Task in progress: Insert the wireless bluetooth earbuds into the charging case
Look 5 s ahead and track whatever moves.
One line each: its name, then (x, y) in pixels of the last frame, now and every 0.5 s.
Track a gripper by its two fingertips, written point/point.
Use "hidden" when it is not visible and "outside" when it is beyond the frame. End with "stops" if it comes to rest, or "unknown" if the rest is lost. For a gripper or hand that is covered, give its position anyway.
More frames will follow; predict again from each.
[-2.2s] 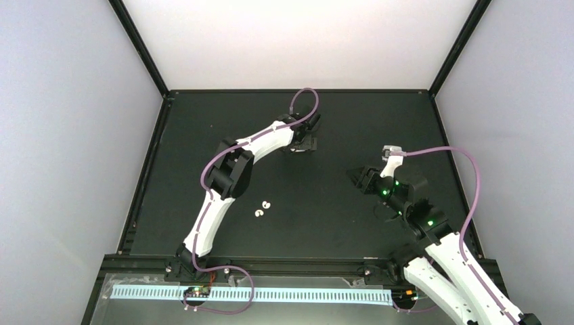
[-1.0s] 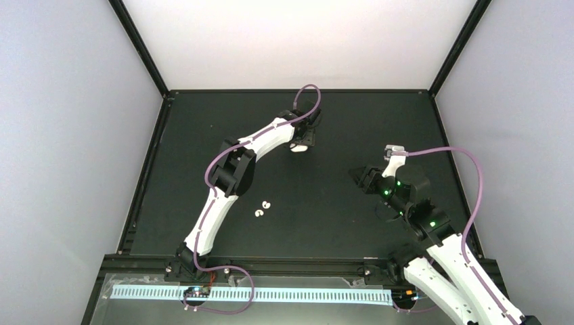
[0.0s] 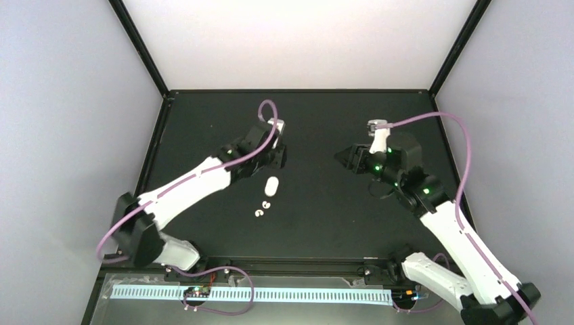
white charging case: (272, 186) (270, 189) (269, 192) (267, 195) hidden hidden hidden (309, 215) stops
left gripper: (282, 168)/(271, 166) (279, 178)/(268, 175) (276, 187)/(265, 184) (274, 195)/(262, 192) (296, 206)/(282, 207) (317, 216)/(301, 221) (319, 220)/(303, 224) (307, 207)/(295, 213) (271, 177)/(264, 192) (272, 178)/(263, 195) (275, 181)/(264, 197)
right gripper: (335, 155)/(344, 166) (329, 165)/(338, 174) (323, 174)/(332, 181) (318, 183)/(326, 188) (337, 179)/(347, 191) (356, 176)/(368, 193) (362, 177)/(374, 195) (361, 176)/(373, 195) (328, 185)/(326, 200) (310, 189)/(309, 206) (299, 192)/(300, 211)

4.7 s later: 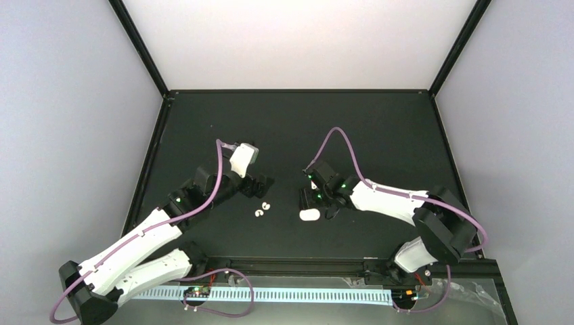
white charging case: (309, 215) (309, 217) (308, 220) (308, 218) (312, 207) (316, 197) (320, 188) (320, 183) stops
left gripper: (274, 180)/(264, 197) (276, 182)/(265, 198) (276, 183)/(266, 198) (277, 182)/(268, 198) (279, 177)/(279, 195) (281, 172)/(290, 192) (292, 171)/(303, 189) (309, 175)/(314, 186) (317, 175)/(319, 186) stops
right gripper: (301, 190)/(301, 208) (300, 198)/(303, 216) (301, 211)/(309, 225) (300, 213)/(310, 226) (309, 202)/(314, 215) (317, 191)/(317, 204) (321, 183)/(320, 195) (322, 178)/(319, 190) stops

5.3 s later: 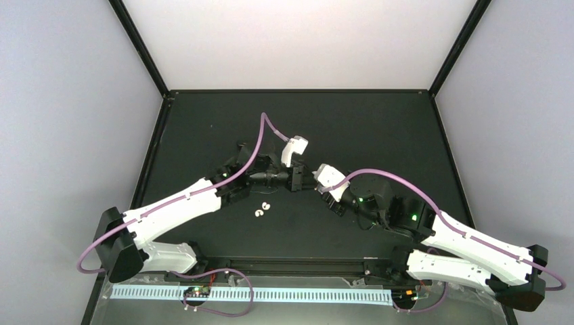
white charging case: (318, 180) (306, 182) (290, 195) (290, 198) (290, 201) (290, 200) (290, 199) (292, 197) (295, 195) stops
left gripper: (317, 174)/(318, 186) (304, 175)/(307, 190) (288, 188)/(291, 203) (288, 191)/(291, 206) (288, 194)/(292, 209) (288, 192)/(293, 209) (290, 191)/(294, 209) (295, 186)/(295, 208) (299, 183)/(295, 207) (297, 183)/(295, 204) (294, 182)/(296, 201)
right gripper: (323, 177)/(318, 189) (322, 174)/(318, 195) (313, 177)/(308, 204) (303, 186)/(301, 208) (295, 193)/(295, 210) (297, 193)/(296, 207) (299, 192)/(297, 205) (302, 190)/(299, 204) (305, 189)/(301, 202) stops

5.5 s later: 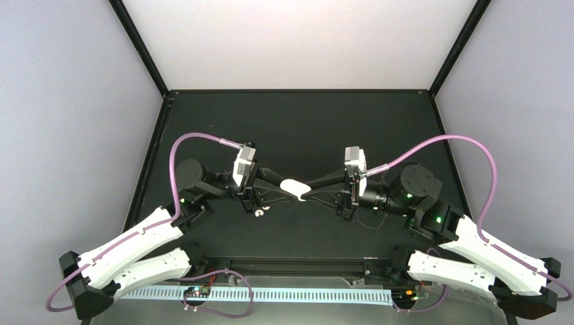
white charging case: (295, 189) (292, 194) (291, 197) (290, 196) (290, 195) (288, 191) (257, 159) (251, 165) (243, 168) stops
left gripper: (292, 181)/(296, 198) (287, 187)/(292, 202) (286, 190)/(292, 206) (285, 190)/(292, 206) (284, 189)/(291, 206) (282, 187)/(289, 203) (253, 159)/(261, 171) (249, 166)/(256, 175) (241, 170)/(249, 179) stops
right gripper: (304, 184)/(301, 197) (311, 173)/(306, 202) (299, 172)/(296, 207) (304, 169)/(297, 202) (310, 164)/(299, 195) (317, 161)/(303, 190) (317, 177)/(298, 195) (282, 202)/(277, 214) (259, 196)/(258, 209) (256, 201)/(257, 213) (256, 202)/(258, 214)

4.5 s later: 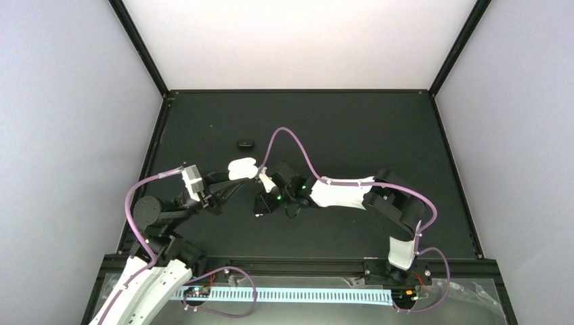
white earbud: (259, 213) (259, 213) (259, 213) (258, 213) (257, 214) (264, 213) (315, 212) (323, 212) stops
right gripper: (256, 201)/(257, 213) (256, 202)/(258, 214) (257, 204)/(261, 215) (257, 205)/(262, 215) (257, 205)/(262, 215) (265, 206)/(269, 216) (316, 206)/(318, 218) (323, 207)/(324, 217) (324, 207)/(326, 216) stops

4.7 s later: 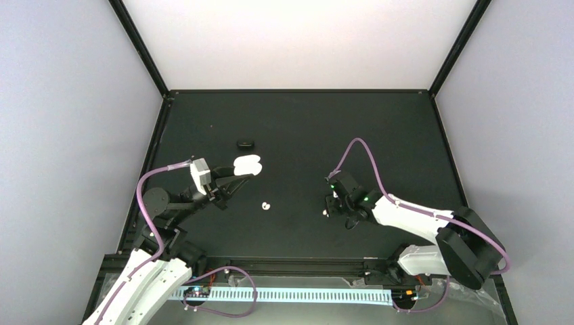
white charging case: (248, 165) (248, 165) (248, 165) (252, 167) (258, 169) (275, 175) (276, 169) (278, 176) (278, 179) stops
white earbud: (326, 213) (325, 213) (323, 213) (327, 196) (333, 171) (347, 148) (312, 163) (293, 178) (288, 182) stops
left gripper: (245, 167)/(253, 175) (245, 167)/(253, 175) (246, 167)/(254, 175) (249, 168)/(257, 177) (254, 170)/(262, 180) (270, 174)/(277, 186) (272, 169)/(279, 181) (273, 174)/(280, 187) stops
right gripper: (326, 206)/(329, 215) (324, 206)/(328, 216) (321, 208)/(326, 219) (327, 193)/(329, 201) (336, 171)/(334, 176) (351, 147)/(349, 153) (317, 161)/(315, 166) (297, 176)/(296, 182) (292, 180)/(291, 185) stops

